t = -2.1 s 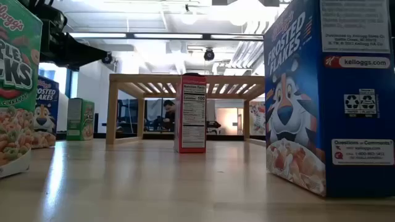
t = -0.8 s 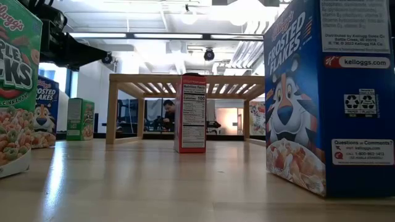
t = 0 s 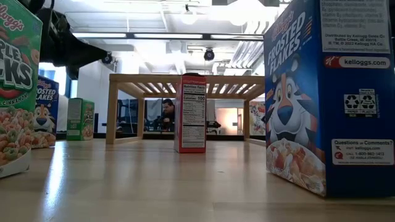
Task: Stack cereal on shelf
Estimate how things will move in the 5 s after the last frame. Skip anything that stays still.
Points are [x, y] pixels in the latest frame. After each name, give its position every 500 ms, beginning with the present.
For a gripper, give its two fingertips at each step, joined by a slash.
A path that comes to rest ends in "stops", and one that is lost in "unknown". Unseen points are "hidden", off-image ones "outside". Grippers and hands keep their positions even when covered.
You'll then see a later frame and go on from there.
robot's left gripper: [107, 53]/[107, 53] [107, 39]/[107, 39] [111, 27]/[111, 26] [146, 29]/[146, 29] [152, 27]/[151, 26] [156, 36]/[155, 35] [167, 29]/[167, 29] [178, 3]/[178, 3] [169, 13]/[169, 13] [159, 4]/[159, 4] [171, 6]/[170, 6]

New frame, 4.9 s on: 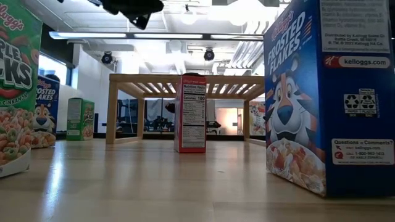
red Froot Loops box: [190, 113] [190, 113] [190, 113] [190, 113] [190, 113] [193, 113] [191, 113] [186, 113] [185, 113] [185, 112] [187, 76]
robot's left gripper: [165, 5]/[165, 5] [197, 24]/[197, 24] [210, 43]/[208, 42] [203, 48]/[192, 43] [196, 61]/[176, 59] [201, 81]/[180, 85] [200, 86]/[180, 91] [195, 78]/[178, 79] [196, 77]/[178, 78] [193, 95]/[176, 97] [182, 66]/[175, 64]

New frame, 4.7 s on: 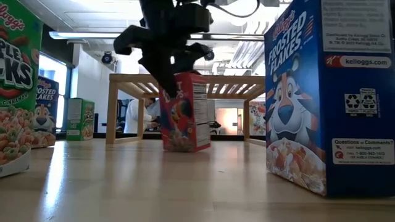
red Froot Loops box: [185, 112] [189, 53] [184, 45] [178, 57] [178, 60] [175, 64] [177, 64] [181, 63] stops
robot's left gripper: [185, 94]/[173, 95] [187, 34]/[183, 31] [174, 37]/[174, 35] [173, 56]/[173, 56] [175, 55]/[175, 55] [175, 55]/[176, 54] [177, 54]/[177, 54] [180, 53]/[181, 51] [178, 38]/[179, 35] [174, 47]/[174, 46] [174, 67]/[174, 67]

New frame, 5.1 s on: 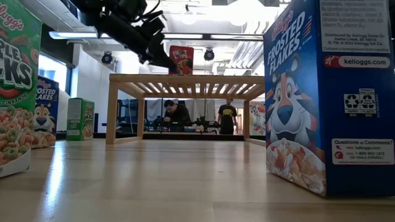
robot's left gripper: [176, 67]/[176, 67] [184, 81]/[184, 81] [181, 74]/[182, 74] [179, 78]/[180, 78] [185, 66]/[185, 66] [170, 48]/[170, 48] [166, 46]/[166, 46] stops
robot's right gripper: [297, 75]/[297, 75] [297, 75]/[297, 75] [297, 75]/[297, 75] [297, 75]/[297, 75] [297, 58]/[297, 58] [305, 65]/[307, 67] [297, 90]/[317, 94] [298, 112]/[321, 114] [300, 119]/[316, 120] [301, 112]/[310, 113] [279, 50]/[285, 52]

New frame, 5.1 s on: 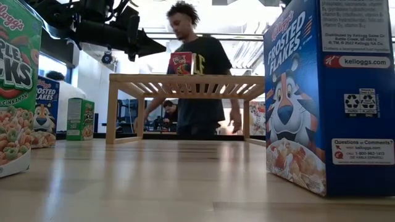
blue Frosted Flakes box: hidden [231, 54] [212, 63] [210, 66] [211, 68] [211, 68] [211, 68] [210, 68] [209, 67] [208, 67] [205, 67]
robot's left gripper: [166, 49]/[166, 49] [166, 49]/[166, 49] [166, 49]/[166, 49] [166, 49]/[166, 49] [166, 49]/[166, 49] [165, 50]/[165, 50] [181, 66]/[181, 66] [185, 71]/[185, 71] [186, 71]/[186, 71] [187, 58]/[187, 58] [173, 57]/[173, 57]
robot's right gripper: [273, 41]/[278, 43] [227, 52]/[229, 54] [211, 66]/[212, 68] [211, 71]/[211, 72] [207, 61]/[209, 62] [236, 48]/[237, 48] [231, 79]/[231, 79] [223, 85]/[223, 85] [219, 87]/[219, 87] [222, 85]/[222, 85] [216, 81]/[216, 81]

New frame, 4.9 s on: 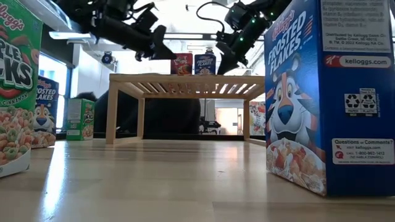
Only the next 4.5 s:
robot's left gripper: [176, 57]/[176, 57] [166, 53]/[166, 53] [162, 59]/[162, 59] [176, 66]/[176, 66] [180, 73]/[180, 73] [166, 44]/[166, 44] [154, 44]/[154, 44] stops
robot's right gripper: [216, 82]/[216, 82] [218, 83]/[218, 83] [215, 78]/[215, 78] [216, 79]/[216, 79] [221, 75]/[222, 75] [227, 50]/[227, 50] [281, 42]/[282, 44] [343, 65]/[366, 72] [363, 96]/[392, 96] [360, 111]/[381, 114]

